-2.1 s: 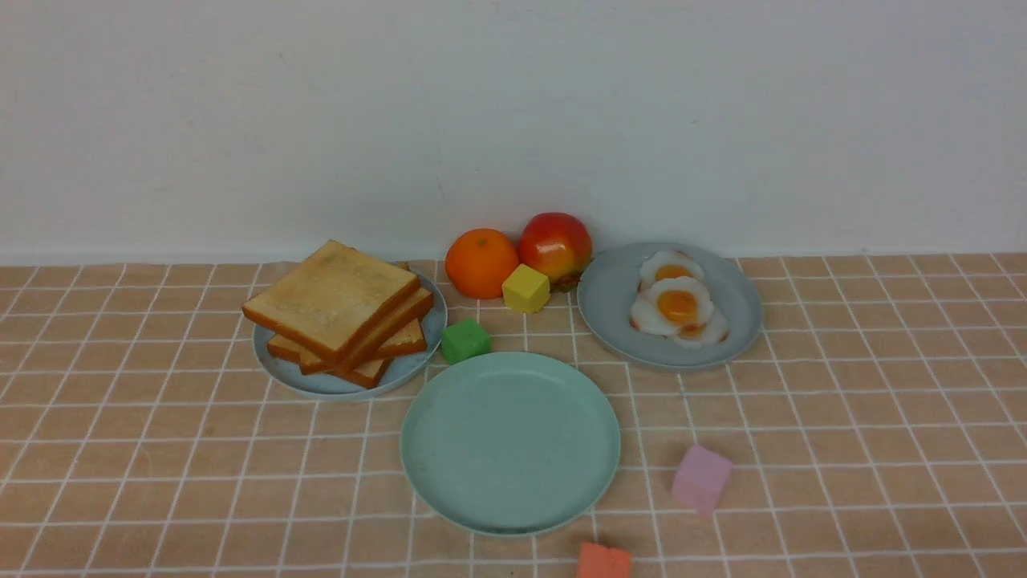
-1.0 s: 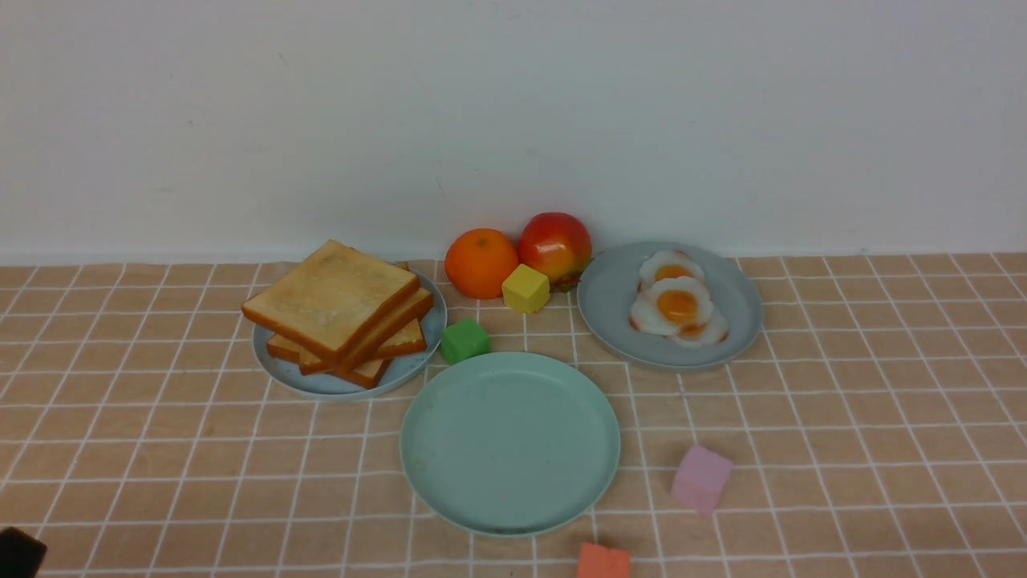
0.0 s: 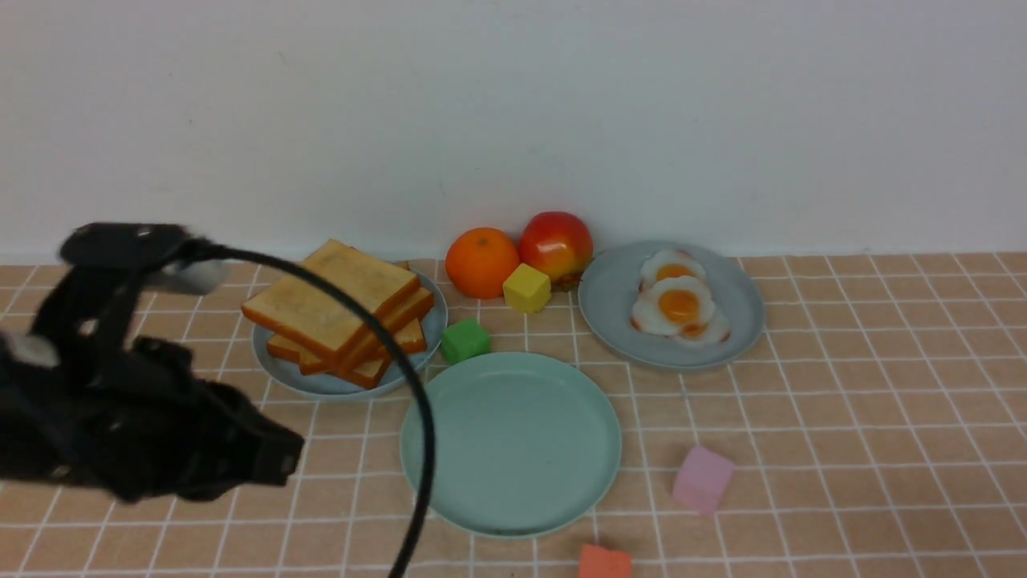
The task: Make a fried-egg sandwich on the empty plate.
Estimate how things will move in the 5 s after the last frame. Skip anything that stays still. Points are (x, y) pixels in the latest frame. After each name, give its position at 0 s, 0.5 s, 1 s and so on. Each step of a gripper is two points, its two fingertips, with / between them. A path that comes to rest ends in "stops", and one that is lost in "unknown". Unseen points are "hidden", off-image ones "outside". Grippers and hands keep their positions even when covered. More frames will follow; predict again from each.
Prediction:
toast slice: (332, 300) (332, 300) (330, 300) (328, 300) (326, 300) (326, 300) (390, 302) (481, 431) (507, 445) stops
robot's left gripper: (280, 461)/(280, 461) (349, 280)/(351, 281) (359, 268)/(401, 291) (358, 262)/(395, 284) (353, 274)/(389, 297) (364, 291)/(383, 304) (465, 283)/(468, 285) (549, 414)/(552, 417) (544, 406)/(564, 429) (514, 254)/(530, 263) (317, 375)/(317, 375)
robot's right gripper: outside outside outside outside outside outside outside outside outside (876, 388)/(928, 384) (768, 314)/(805, 320)

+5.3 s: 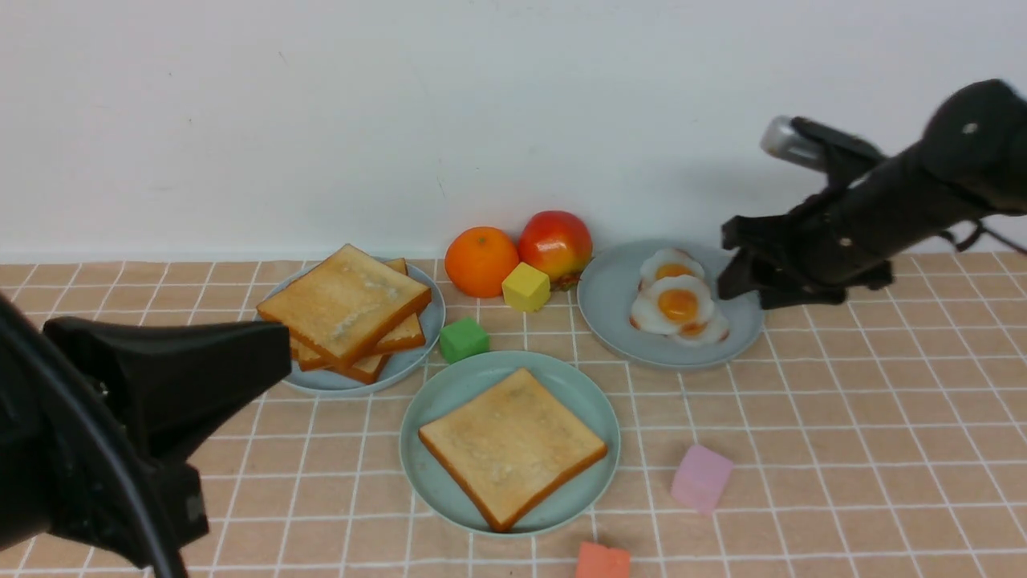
fried egg: (672, 305) (672, 305) (669, 305) (668, 305) (615, 349) (562, 392) (509, 422) (512, 438) stops
robot's left gripper: (279, 350)/(279, 350) (281, 352)/(281, 352) (281, 352)/(281, 352) (281, 351)/(282, 352) (281, 352)/(283, 352) (266, 373)/(269, 375) (249, 402)/(254, 405) (247, 405)/(253, 408) (344, 487)/(346, 488) (353, 303)/(353, 303) (363, 304)/(398, 331)
robot's right gripper: (721, 288)/(759, 297) (689, 297)/(722, 311) (681, 290)/(713, 306) (675, 291)/(706, 308) (691, 296)/(697, 299) (676, 241)/(682, 244) (544, 396)/(551, 399) (530, 407)/(557, 418) (718, 364)/(747, 359) outside outside

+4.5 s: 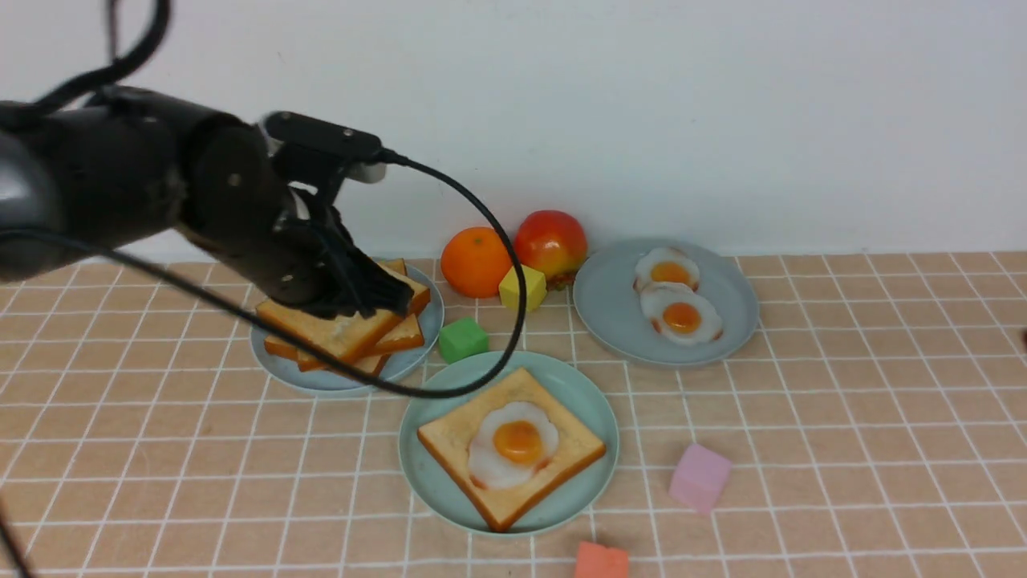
toast slice: (343, 305) (343, 305) (343, 305) (363, 311) (512, 424) (512, 425) (512, 427) (515, 440) stops
robot's left gripper: (353, 303)/(353, 303) (363, 304)/(398, 331) (377, 315)/(390, 325) (383, 271)/(393, 278) (544, 427)/(552, 438) (545, 435)/(552, 445) (539, 428)/(559, 455) (546, 421)/(569, 449) (540, 275)/(540, 275) (265, 470)/(265, 470) (256, 537)/(257, 537)

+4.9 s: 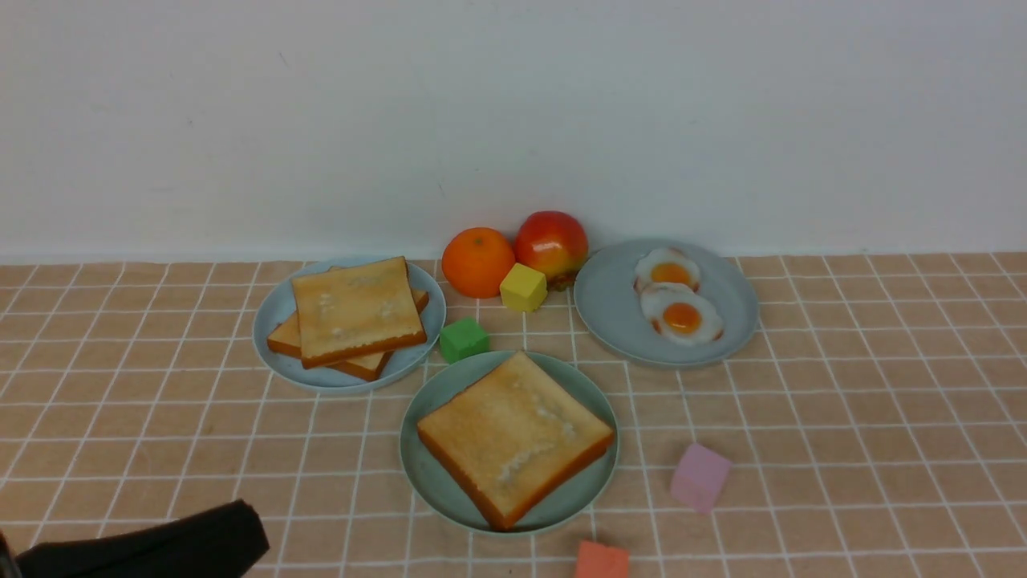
robot's left gripper: (254, 530)/(254, 530) (258, 545)/(258, 546) (258, 546)/(259, 546) (258, 546)/(260, 549) (257, 546)/(261, 550) (256, 545)/(261, 551) (153, 479)/(153, 479) outside outside stops

